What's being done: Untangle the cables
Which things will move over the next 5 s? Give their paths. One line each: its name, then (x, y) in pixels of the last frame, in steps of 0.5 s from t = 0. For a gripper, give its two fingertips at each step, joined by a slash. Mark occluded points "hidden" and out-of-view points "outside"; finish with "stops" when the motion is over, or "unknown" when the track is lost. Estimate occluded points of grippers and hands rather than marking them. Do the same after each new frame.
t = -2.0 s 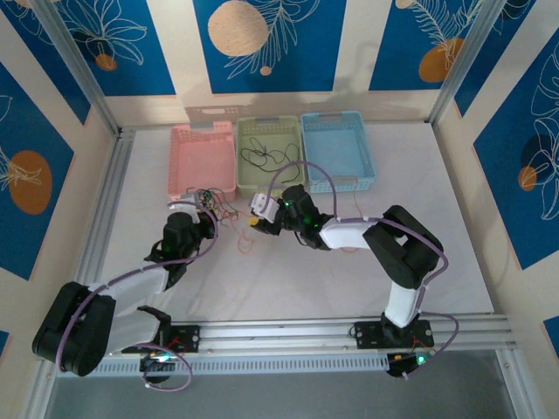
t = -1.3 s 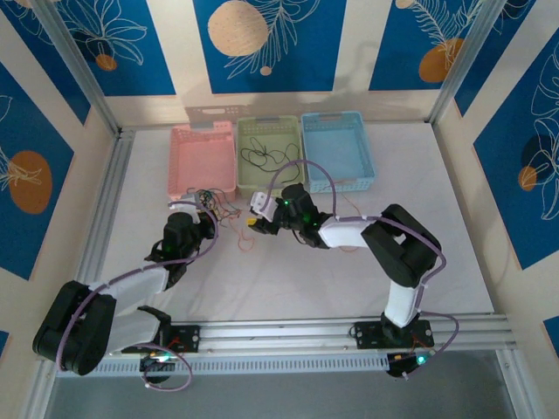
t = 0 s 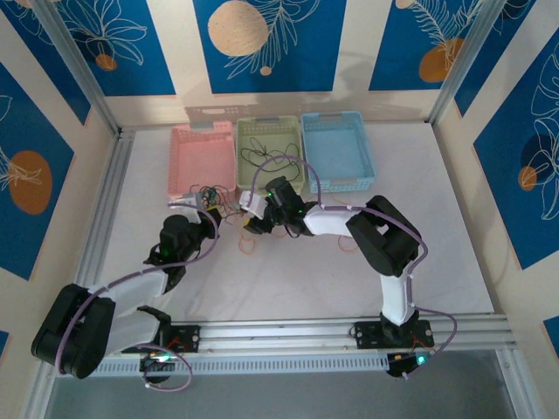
long orange cable: (306, 222) (307, 221) (338, 218) (339, 223) (337, 227) (332, 228) (325, 204) (336, 111) (328, 126) (325, 159) (326, 158)
robot's right gripper: (245, 223)/(249, 210) (249, 214)/(249, 213) (325, 172)/(325, 172) (345, 179)/(345, 179) (366, 203)/(377, 211) (348, 221)/(360, 230) (349, 164)/(349, 164) (361, 41)/(362, 41) (337, 95)/(338, 95) (331, 129)/(345, 134) (263, 183)/(269, 179)

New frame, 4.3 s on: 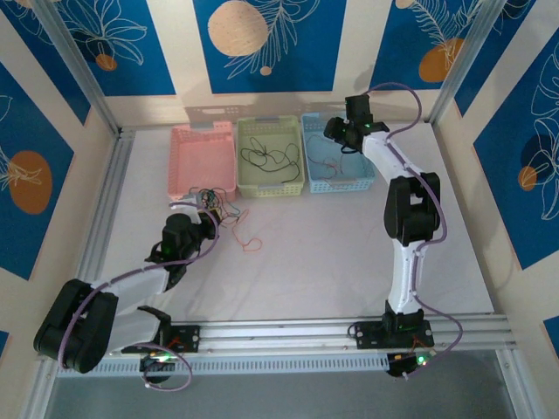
shorter orange cable: (240, 228) (242, 230) (244, 233) (246, 235) (262, 228) (274, 223) (272, 223) (271, 223) (271, 223) (270, 221) (293, 206)
black cable: (217, 205) (222, 204) (228, 203) (233, 202) (237, 199) (238, 197) (232, 201) (230, 203) (230, 203) (231, 204) (233, 207)
short green cable: (209, 198) (215, 198) (221, 197) (227, 196) (217, 196) (208, 195) (203, 195) stops
dark green cable: (205, 196) (211, 196) (217, 195) (223, 195) (213, 195) (203, 195) (199, 195) stops
robot's left gripper: (215, 209)/(215, 209) (217, 209)/(218, 209) (222, 206)/(223, 206) (235, 207)/(235, 207) (226, 207)/(227, 207) (214, 206)/(215, 206) (210, 206)/(211, 206) stops
robot's right gripper: (330, 130)/(343, 135) (286, 150)/(295, 148) (255, 208)/(258, 202) (245, 217)/(247, 210) (263, 199)/(263, 198) (282, 181)/(290, 176) (264, 201)/(271, 192) (271, 217)/(277, 206) (271, 209)/(279, 199) (280, 218)/(286, 210) (295, 201)/(296, 201)

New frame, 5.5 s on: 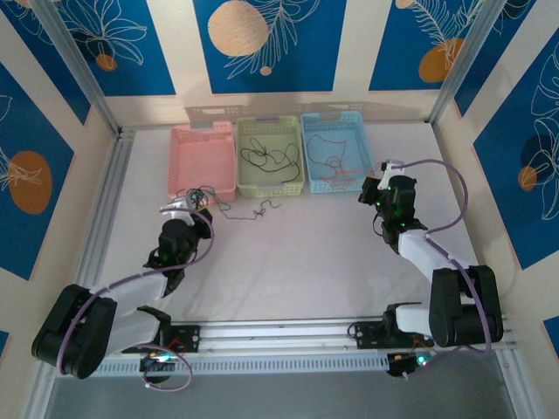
shorter orange cable: (351, 177) (342, 169) (333, 162) stops
black cable: (234, 207) (235, 208) (236, 208) (236, 206) (234, 203) (234, 201) (238, 200) (260, 197) (306, 197) (285, 195) (263, 198)
short green cable: (200, 196) (201, 197) (202, 198) (208, 196) (220, 196) (225, 196) (227, 198) (243, 205) (302, 204) (284, 210) (256, 223)
dark green cable: (195, 196) (196, 197) (197, 198) (203, 195) (214, 193) (218, 193) (219, 194) (237, 198) (303, 202) (283, 204) (255, 214)
robot's left gripper: (205, 208)/(206, 207) (205, 208)/(206, 208) (206, 209)/(207, 209) (214, 206)/(215, 206) (225, 205)/(226, 205) (231, 206)/(232, 206) (229, 204)/(230, 205) (227, 209)/(228, 209) (209, 205)/(224, 204) (223, 208)/(236, 210) (232, 206)/(244, 208)
robot's right gripper: (368, 178)/(368, 178) (362, 154)/(363, 154) (348, 127)/(359, 130) (280, 178)/(287, 172) (251, 211)/(255, 202) (235, 220)/(237, 210) (254, 200)/(254, 199) (278, 185)/(278, 185) (308, 166)/(308, 166) (277, 168)/(277, 168) (270, 180)/(271, 180)

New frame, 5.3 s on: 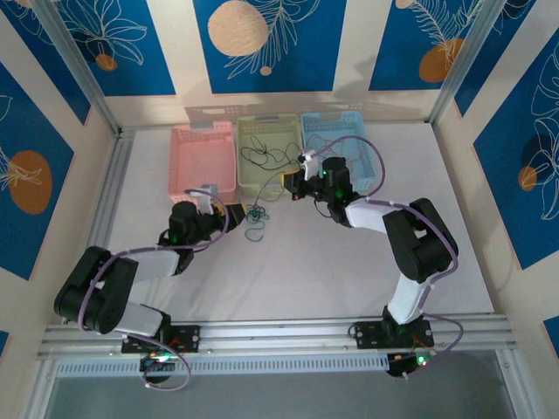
black cable: (266, 196) (266, 196) (265, 197) (262, 198) (251, 193) (252, 192) (263, 194) (276, 196) (284, 192) (291, 188) (297, 177)
short green cable: (256, 223) (256, 223) (256, 223) (254, 222) (229, 208) (212, 210) (211, 217) (215, 223) (223, 228) (230, 232) (235, 237)
dark green cable: (255, 214) (255, 214) (255, 214) (251, 213) (226, 202) (208, 208) (206, 214) (208, 220) (215, 226) (222, 232) (226, 237)
robot's left gripper: (232, 204)/(245, 204) (234, 205)/(247, 202) (241, 204)/(252, 200) (240, 202)/(241, 201) (209, 196)/(210, 195) (168, 206)/(169, 206) (150, 214)/(151, 213) (154, 214)/(155, 213) (96, 215)/(97, 215) (176, 215)/(177, 215) (194, 219)/(195, 219)
robot's right gripper: (281, 176)/(281, 176) (281, 176)/(281, 176) (281, 176)/(281, 176) (281, 176)/(281, 176) (297, 175)/(297, 175) (305, 174)/(305, 174) (332, 173)/(333, 174) (339, 174)/(339, 175) (353, 174)/(353, 174) (336, 173)/(336, 173) (327, 139)/(328, 139)

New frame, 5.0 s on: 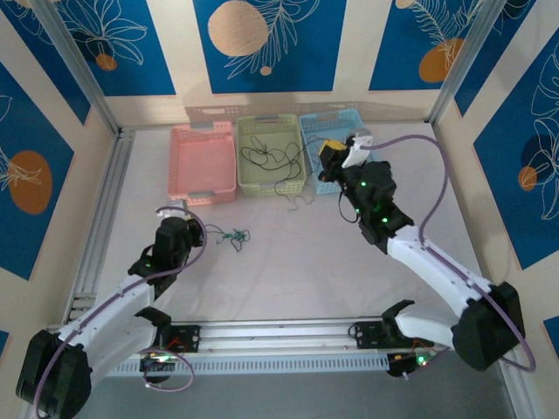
black cable: (297, 177) (322, 142) (279, 135) (271, 146) stops
short green cable: (235, 237) (236, 234) (236, 234) (237, 234) (247, 228) (248, 228) (247, 229) (244, 228) (240, 227) (244, 215) (251, 199)
dark green cable: (226, 237) (227, 235) (227, 235) (228, 235) (232, 226) (233, 224) (232, 224) stops
robot's left gripper: (194, 219)/(194, 218) (196, 215)/(196, 215) (196, 215)/(197, 215) (197, 215)/(197, 215) (207, 203)/(207, 203) (208, 204)/(209, 204) (207, 205)/(207, 205) (205, 205)/(206, 205) (203, 205)/(204, 205) (203, 205)/(204, 205) (192, 204)/(216, 204)
robot's right gripper: (326, 142)/(327, 142) (317, 81)/(317, 81) (275, 74)/(276, 74) (262, 130)/(289, 123) (269, 177)/(277, 168) (249, 210)/(253, 197) (245, 222)/(247, 216) (249, 224)/(254, 211) (243, 225)/(247, 208) (247, 213)/(247, 212) (272, 179)/(273, 179)

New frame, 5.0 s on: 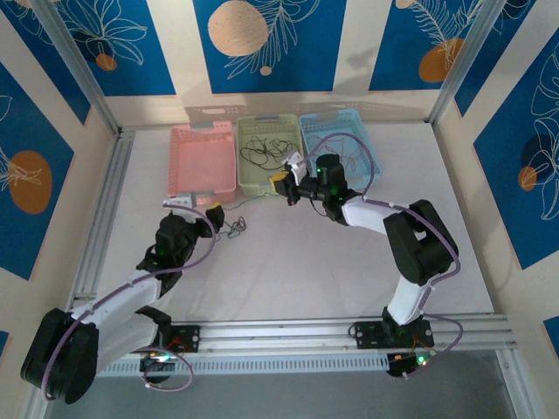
short green cable: (251, 199) (273, 183) (280, 181) (252, 176) (224, 171) (207, 168) stops
dark green cable: (230, 228) (230, 228) (230, 228) (230, 228) (230, 228) (230, 228) (230, 228) (231, 229) (237, 226) (250, 216) (255, 214)
robot's left gripper: (192, 204)/(216, 204) (187, 205)/(217, 204) (181, 211)/(210, 208) (164, 212)/(193, 204) (164, 214)/(193, 205) (164, 214)/(194, 205) (164, 214)/(194, 205) (165, 214)/(194, 206) (167, 215)/(196, 208) (195, 208)/(222, 206) (215, 207)/(238, 211)
robot's right gripper: (272, 179)/(272, 178) (294, 167)/(295, 167) (296, 163)/(296, 163) (252, 122)/(252, 122) (222, 137)/(235, 140) (240, 166)/(250, 161) (233, 225)/(238, 211) (233, 229)/(235, 221) (245, 216)/(246, 214) (252, 201)/(253, 198) (254, 203)/(254, 201)

